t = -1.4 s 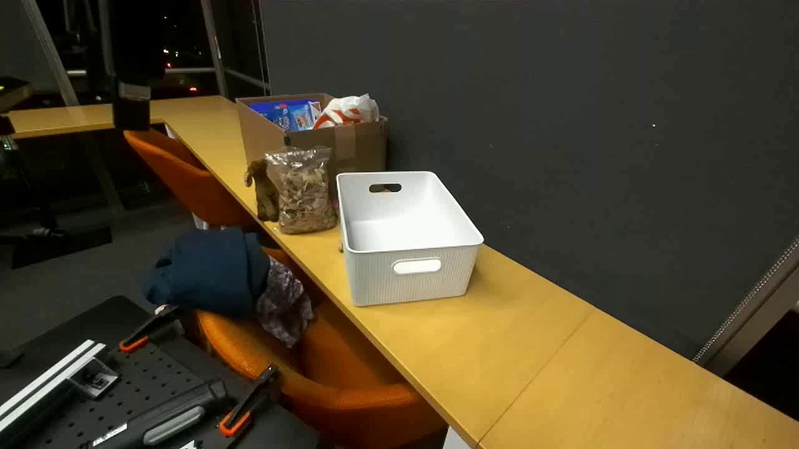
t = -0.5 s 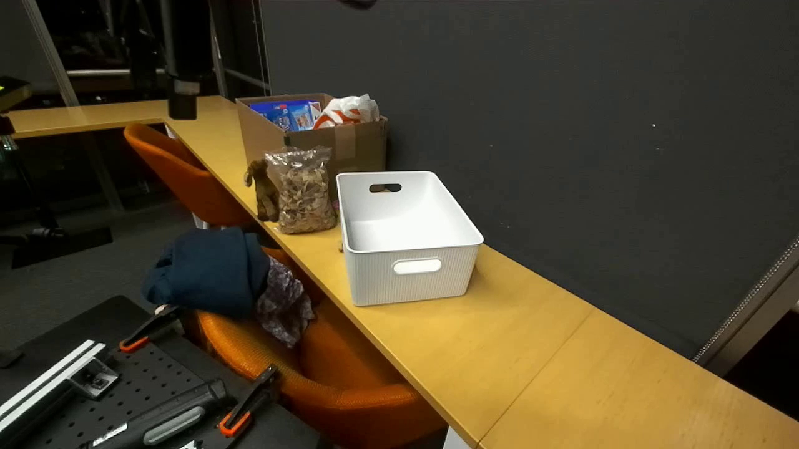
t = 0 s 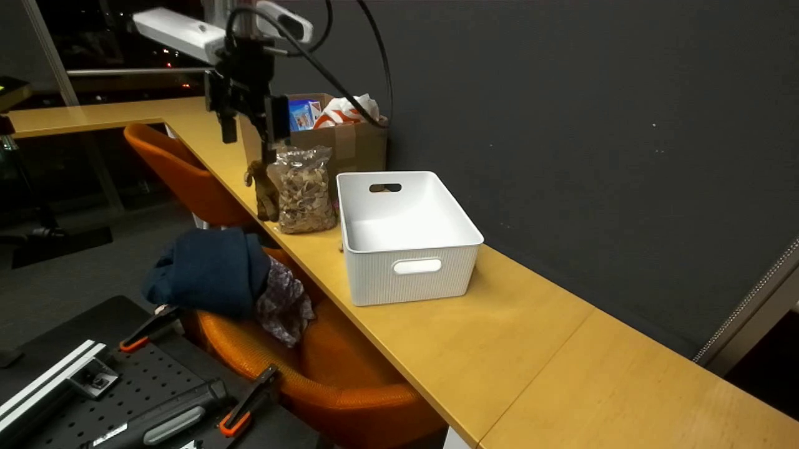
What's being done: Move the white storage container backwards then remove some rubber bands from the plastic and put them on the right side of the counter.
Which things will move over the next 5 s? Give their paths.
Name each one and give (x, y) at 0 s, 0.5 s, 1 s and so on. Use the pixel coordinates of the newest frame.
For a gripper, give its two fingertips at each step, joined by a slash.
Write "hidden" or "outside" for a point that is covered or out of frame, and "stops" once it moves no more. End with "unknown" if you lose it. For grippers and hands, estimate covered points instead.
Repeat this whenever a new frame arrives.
white storage container: (407, 238) (408, 238) (410, 237) (414, 237) (425, 238) (436, 239) (443, 239) stops
gripper: (269, 163)/(233, 144) (319, 213)/(289, 196) (327, 227)/(299, 212) (346, 224)/(319, 210) (365, 231)/(338, 215) (386, 244)/(359, 228) (406, 245)/(377, 232) (351, 174)/(322, 163) (319, 115)/(299, 110) (314, 138)/(312, 138) (300, 138)/(300, 138)

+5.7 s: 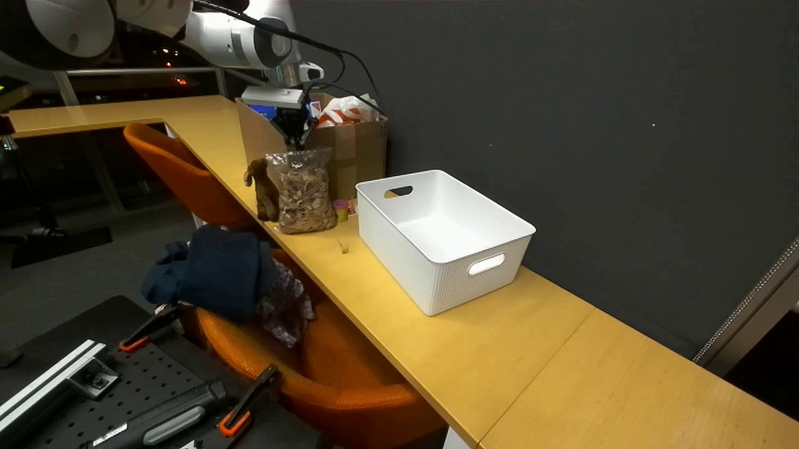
gripper: (302, 151)/(302, 151) (301, 158)/(301, 158) (298, 162)/(297, 162) (296, 169)/(296, 169) (301, 177)/(300, 177) (296, 171)/(295, 171) (306, 176)/(293, 175) (311, 186)/(298, 185) (317, 193)/(297, 190) (311, 191)/(304, 191) (309, 185)/(307, 185)

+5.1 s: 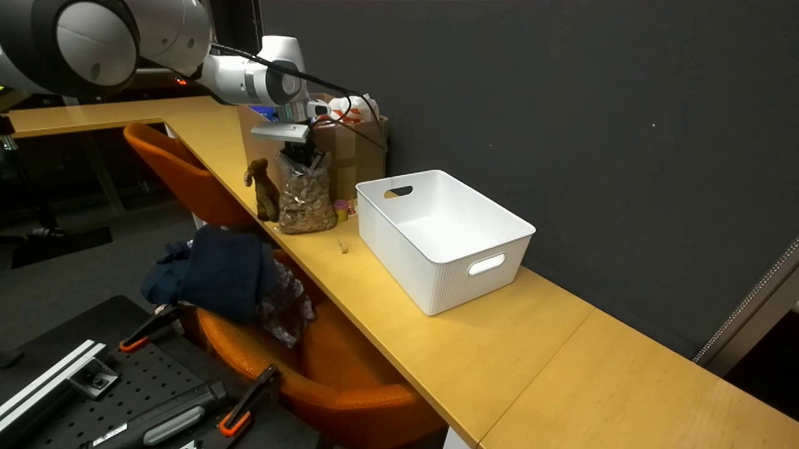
bunch of tan rubber bands: (303, 182) (303, 143) (316, 121) (339, 172) (346, 222) (343, 236) (340, 244) (336, 253) stops
dark blue garment: (213, 273) (214, 273) (215, 273) (215, 274) (216, 275) (218, 276) (222, 277) (225, 278) (263, 304) (320, 342) (338, 353)
gripper: (309, 182)/(307, 182) (311, 146)/(309, 146) (319, 125)/(317, 125) (340, 176)/(339, 176) (340, 230)/(339, 229) (340, 233)/(336, 231) (350, 230)/(330, 224) (350, 194)/(324, 187) (315, 139)/(304, 137) (306, 154)/(306, 154) (301, 146)/(300, 146)

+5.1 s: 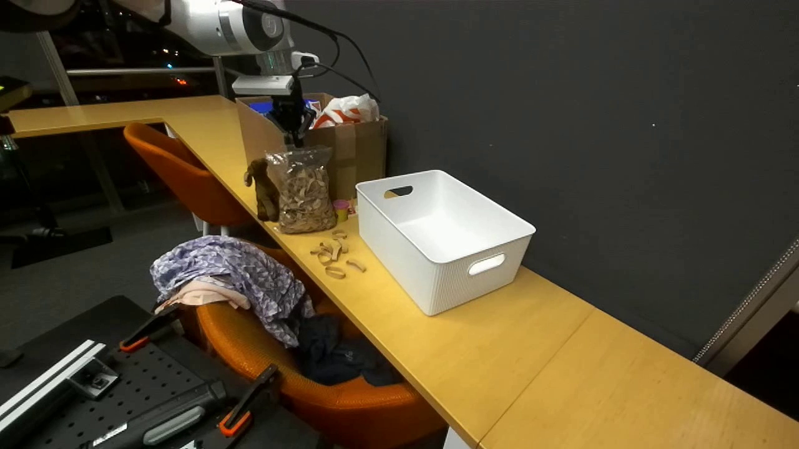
bunch of tan rubber bands: (301, 200) (301, 200) (301, 200) (301, 200) (301, 200) (301, 200) (301, 200) (301, 198) (301, 188) (304, 156) (308, 118)
gripper: (301, 146)/(301, 146) (302, 158)/(302, 158) (300, 166)/(300, 166) (302, 175)/(302, 175) (310, 177)/(305, 177) (315, 187)/(295, 187) (317, 195)/(292, 195) (311, 198)/(301, 198) (311, 189)/(309, 189) (314, 153)/(312, 153) (316, 118)/(315, 118)

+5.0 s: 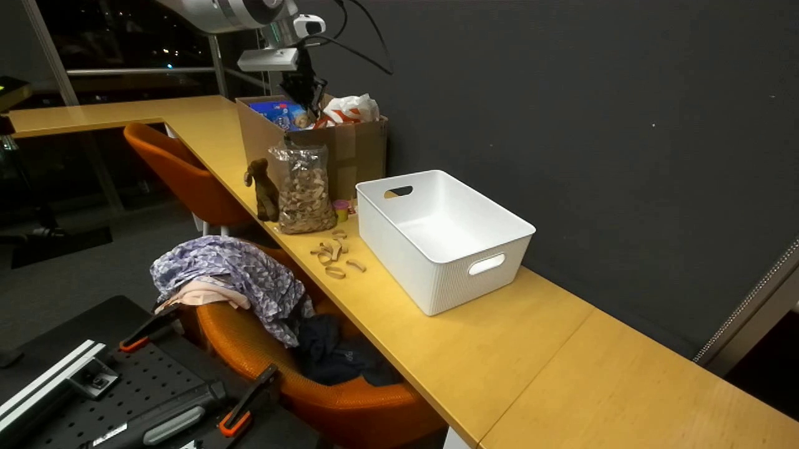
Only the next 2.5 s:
bunch of tan rubber bands: (308, 118) (317, 136) (325, 172) (333, 209) (340, 242) (347, 249)
gripper: (316, 118)/(315, 118) (326, 132)/(325, 132) (344, 201)/(342, 200) (340, 240)/(339, 239) (350, 237)/(345, 236) (363, 228)/(344, 225)

